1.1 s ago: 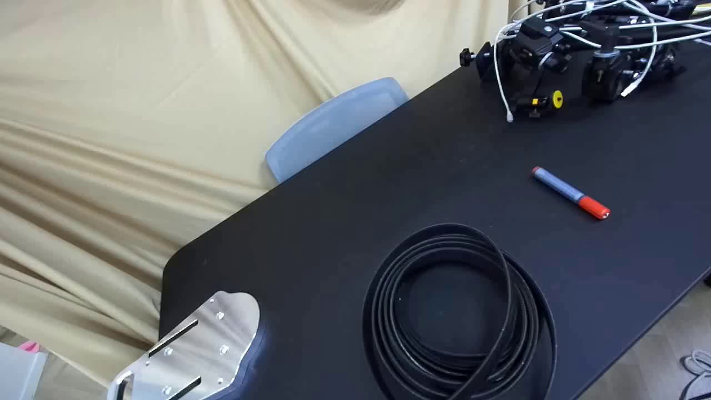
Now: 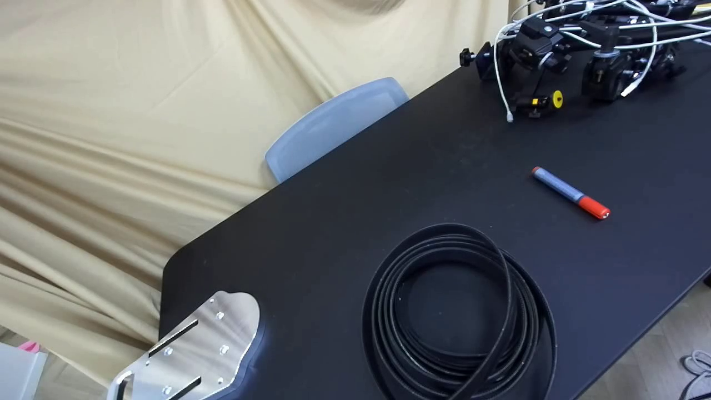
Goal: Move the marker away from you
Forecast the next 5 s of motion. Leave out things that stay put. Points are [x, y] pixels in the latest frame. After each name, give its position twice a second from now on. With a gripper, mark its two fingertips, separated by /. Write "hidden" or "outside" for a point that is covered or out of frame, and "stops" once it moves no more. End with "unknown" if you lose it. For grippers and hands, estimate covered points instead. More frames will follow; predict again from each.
marker with red cap: [571, 192] [571, 192] [571, 192] [571, 192] [571, 192] [571, 192] [571, 192] [572, 192] [574, 191] [565, 179] [542, 144]
black robot gripper: outside [533, 31]/[600, 13] [534, 99]/[602, 78] [546, 133]/[612, 110] [557, 167]/[622, 143] [562, 191]/[623, 166] [553, 193]/[607, 169] [552, 193]/[590, 174] [558, 190]/[572, 181] [550, 180]/[561, 171] [527, 147]/[538, 137]

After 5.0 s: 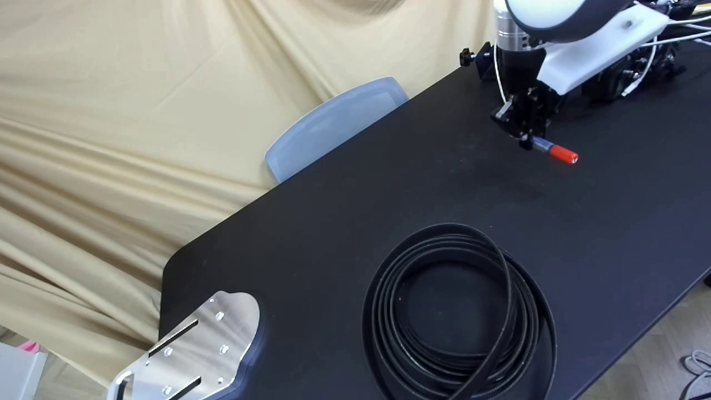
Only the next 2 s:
marker with red cap: [542, 144] [513, 134] [498, 155] [489, 161] [489, 161]
black robot gripper: [527, 147]/[538, 137] [500, 137]/[510, 127] [485, 158]/[495, 149] [476, 164]/[488, 153] [460, 157]/[497, 134]

